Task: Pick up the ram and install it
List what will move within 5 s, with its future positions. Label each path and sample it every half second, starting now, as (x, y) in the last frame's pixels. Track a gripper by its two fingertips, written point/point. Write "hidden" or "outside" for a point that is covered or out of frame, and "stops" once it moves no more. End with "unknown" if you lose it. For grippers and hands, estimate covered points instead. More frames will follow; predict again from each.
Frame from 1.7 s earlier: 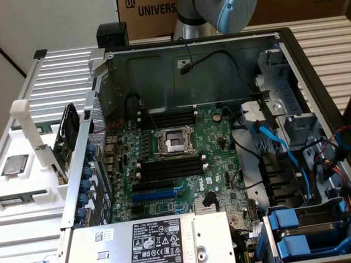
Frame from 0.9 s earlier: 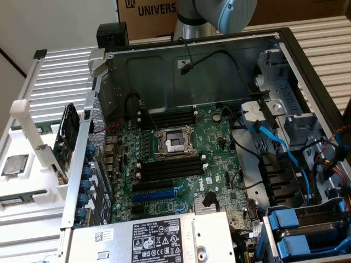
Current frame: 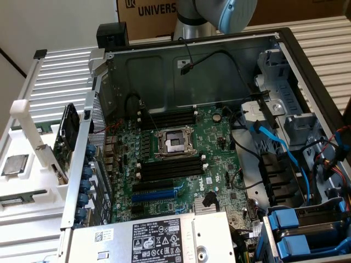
black robot gripper: outside outside outside outside outside (4, 176)/(7, 170) (8, 179)/(12, 173) (11, 183)/(13, 177) (13, 186)/(15, 180) (14, 188)/(16, 181) (14, 189)/(16, 181)

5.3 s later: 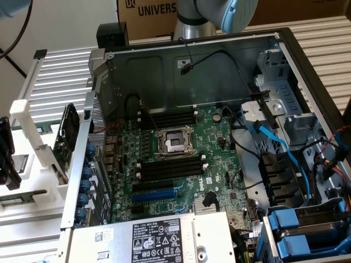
black robot gripper: (14, 189)/(16, 181) (14, 189)/(16, 181) (14, 189)/(17, 182) (15, 191)/(17, 183) (15, 192)/(17, 183) (15, 193)/(17, 185) (15, 195)/(17, 186) (16, 197)/(18, 188) stops

